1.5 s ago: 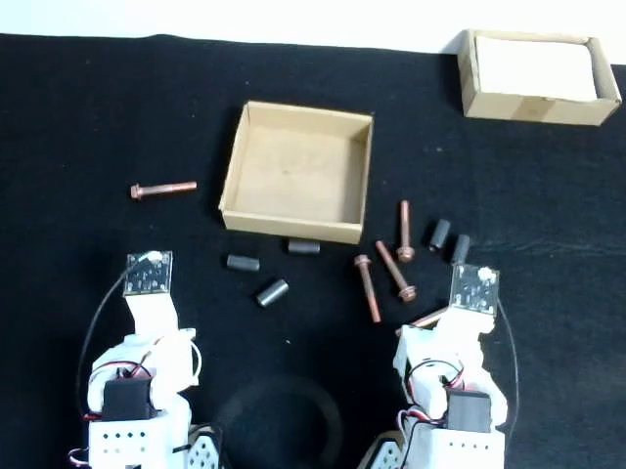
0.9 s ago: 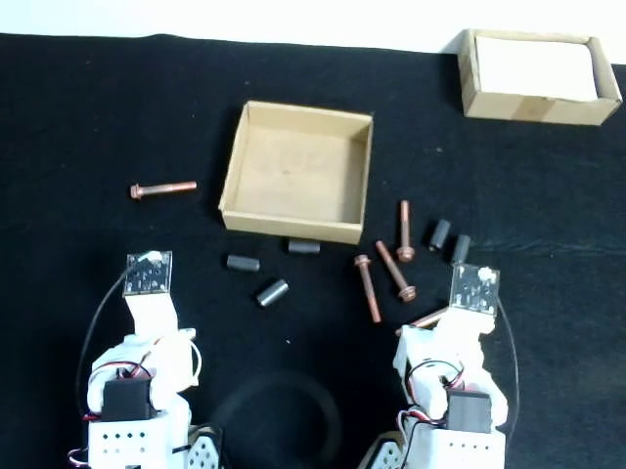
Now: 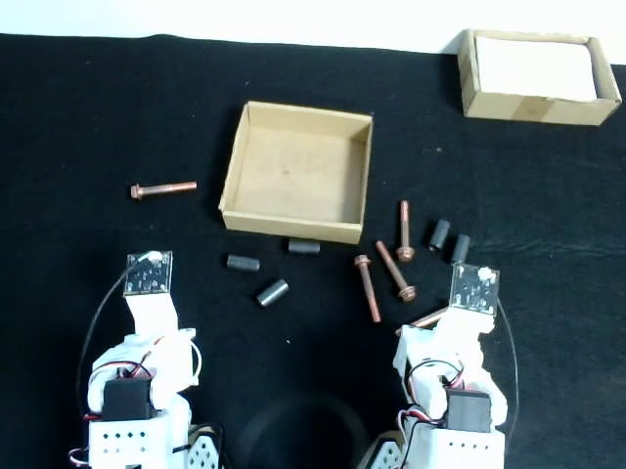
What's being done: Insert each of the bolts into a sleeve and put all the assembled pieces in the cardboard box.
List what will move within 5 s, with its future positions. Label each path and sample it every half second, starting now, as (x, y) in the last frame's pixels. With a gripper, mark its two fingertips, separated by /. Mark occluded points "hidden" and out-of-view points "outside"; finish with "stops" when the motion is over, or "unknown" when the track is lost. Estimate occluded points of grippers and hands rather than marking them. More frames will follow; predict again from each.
left gripper: (180, 333)/(170, 333) (180, 333)/(170, 333) (180, 333)/(170, 333) (180, 333)/(170, 333) (180, 333)/(170, 333) (180, 333)/(170, 333) (179, 330)/(169, 330) (172, 318)/(162, 319) (139, 283)/(130, 284) (146, 287)/(135, 288) (156, 294)/(145, 295)

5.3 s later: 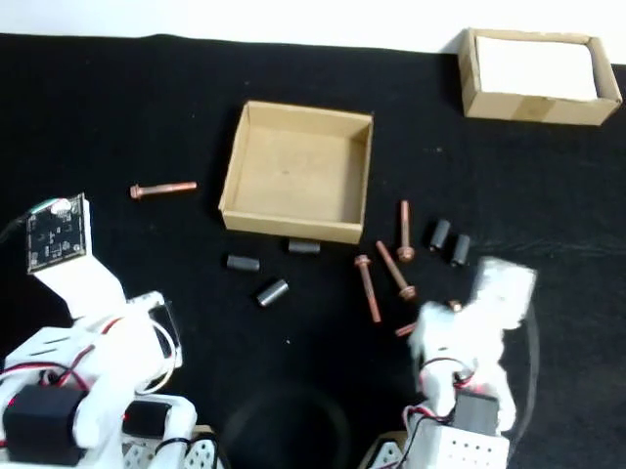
dark metal sleeve: (461, 250) (461, 250) hidden hidden (461, 250) (461, 250) (459, 251) (469, 234) hidden (473, 321) (473, 322)
left gripper: (163, 299)/(154, 302) (186, 266)/(166, 260) (230, 270)/(200, 250) (251, 270)/(219, 243) (240, 268)/(223, 245) (239, 269)/(231, 249) (238, 269)/(231, 251) (237, 270)/(232, 255) (229, 250)/(221, 234) (188, 216)/(196, 180) (168, 205)/(168, 175)
right gripper: (440, 315)/(452, 317) (457, 264)/(502, 279) (448, 252)/(492, 260) (444, 247)/(484, 251) (444, 249)/(479, 255) (441, 247)/(473, 256) (442, 246)/(469, 253) (460, 228)/(478, 233) (487, 227)/(506, 232) (471, 297)/(489, 302) (465, 312)/(483, 317)

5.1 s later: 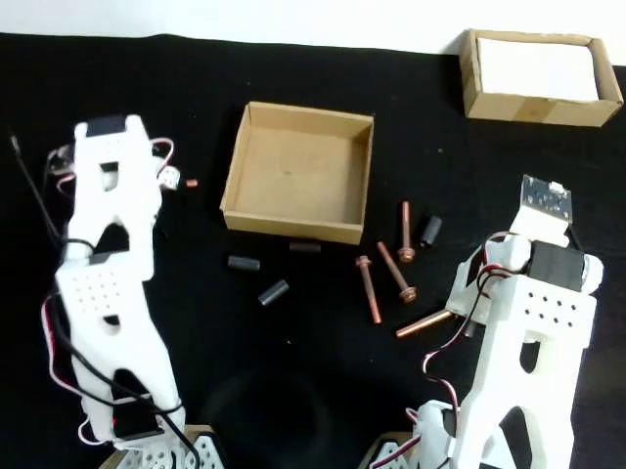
copper bolt: (163, 188) (163, 179) (162, 177) (163, 181) (183, 175) (209, 167) (234, 159) (250, 176) (331, 173) (371, 172) (391, 184)
dark metal sleeve: (472, 322) (472, 323) (455, 345) (451, 350) (457, 329) (464, 303) (471, 277) (425, 253) (405, 251) (397, 250) (397, 250)
left gripper: (165, 203)/(162, 176) (162, 187)/(159, 171) (161, 184)/(158, 171) (159, 188)/(157, 175) (182, 180)/(176, 170) (211, 169)/(201, 163) (240, 157)/(226, 156) (260, 184)/(244, 180) (341, 182)/(323, 176) (381, 182)/(363, 176) (400, 195)/(383, 188)
right gripper: (465, 313)/(483, 318) (465, 313)/(483, 318) (447, 337)/(466, 340) (443, 343)/(462, 346) (448, 324)/(468, 326) (454, 300)/(476, 301) (460, 276)/(484, 276) (413, 253)/(438, 250) (393, 252)/(418, 249) (384, 251)/(410, 248) (384, 251)/(410, 248)

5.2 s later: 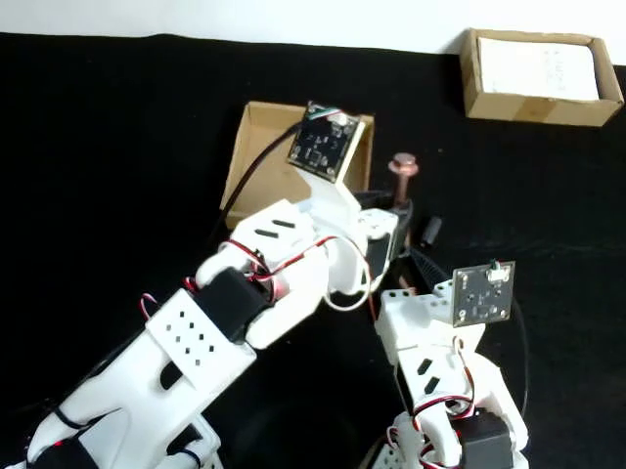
copper bolt: (401, 191) (402, 194) (405, 194) (405, 194) (410, 193) (413, 193) (411, 201) (408, 208) (402, 215) (402, 224) (397, 155)
left gripper: (410, 203)/(393, 195) (411, 205)/(394, 197) (413, 206)/(397, 198) (413, 206)/(397, 198) (418, 206)/(401, 198) (422, 210)/(403, 200) (419, 228)/(392, 214) (416, 247)/(381, 228) (405, 256)/(371, 239) (358, 271)/(328, 248) (223, 237)/(206, 234)
right gripper: (384, 251)/(410, 248) (384, 251)/(410, 248) (384, 252)/(409, 249) (384, 252)/(409, 249) (388, 250)/(413, 248) (391, 248)/(415, 246) (389, 249)/(413, 247) (386, 250)/(412, 247) (384, 251)/(409, 248) (386, 235)/(412, 233) (385, 166)/(409, 162)

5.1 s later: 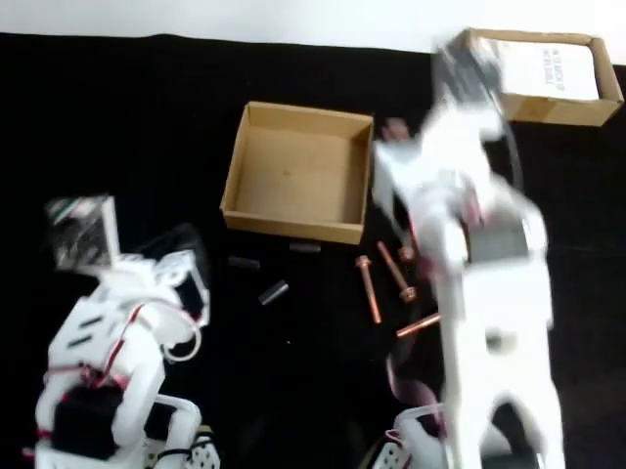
copper bolt: (395, 137) hidden hidden hidden hidden hidden (301, 217) (301, 217) (301, 217) hidden (301, 217)
left gripper: (192, 228)/(178, 230) (154, 264)/(143, 266) (146, 263)/(136, 265) (138, 263)/(129, 265) (137, 263)/(127, 265) (137, 263)/(127, 265) (137, 263)/(127, 265) (136, 263)/(126, 265) (136, 263)/(126, 265) (143, 266)/(133, 268) (178, 271)/(166, 271)
right gripper: (384, 149)/(408, 146) (333, 153)/(350, 145) (314, 181)/(333, 170) (296, 209)/(315, 195) (295, 280)/(308, 256) (291, 307)/(296, 279) (284, 314)/(283, 284) (276, 307)/(270, 282) (276, 292)/(270, 276) (307, 254)/(311, 239) (392, 224)/(412, 218)

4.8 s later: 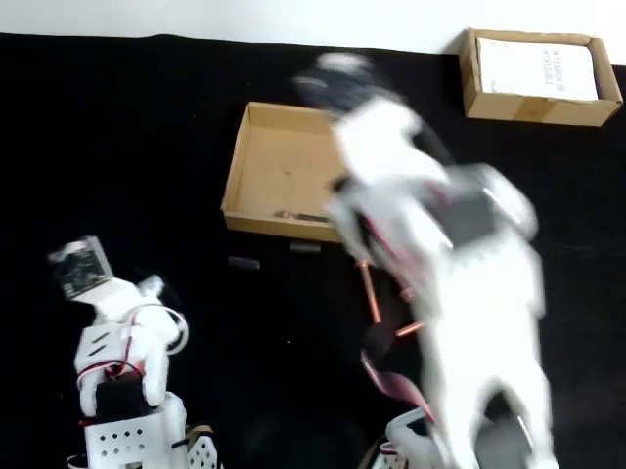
copper bolt: (368, 287) (368, 287) (368, 287) (368, 287) (366, 286) (357, 277) (403, 240) (433, 181) (435, 170) (428, 186) (441, 168)
dark metal sleeve: hidden hidden (522, 255) hidden hidden (604, 291) (527, 259) (445, 241) (424, 244) stops
left gripper: (155, 272)/(144, 274) (213, 271)/(199, 267) (272, 272)/(255, 267) (331, 277)/(309, 274) (376, 278)/(352, 277) (367, 265)/(349, 263) (413, 239)/(396, 235) (446, 190)/(424, 174) (450, 175)/(426, 159) (443, 187)/(420, 172) (459, 168)/(433, 151)
right gripper: (353, 215)/(371, 203) (451, 238)/(473, 239) (526, 263)/(548, 274) (566, 292)/(584, 306) (597, 311)/(613, 328) (594, 293)/(613, 309) (515, 255)/(539, 264) (433, 240)/(457, 243) (412, 244)/(436, 246) stops

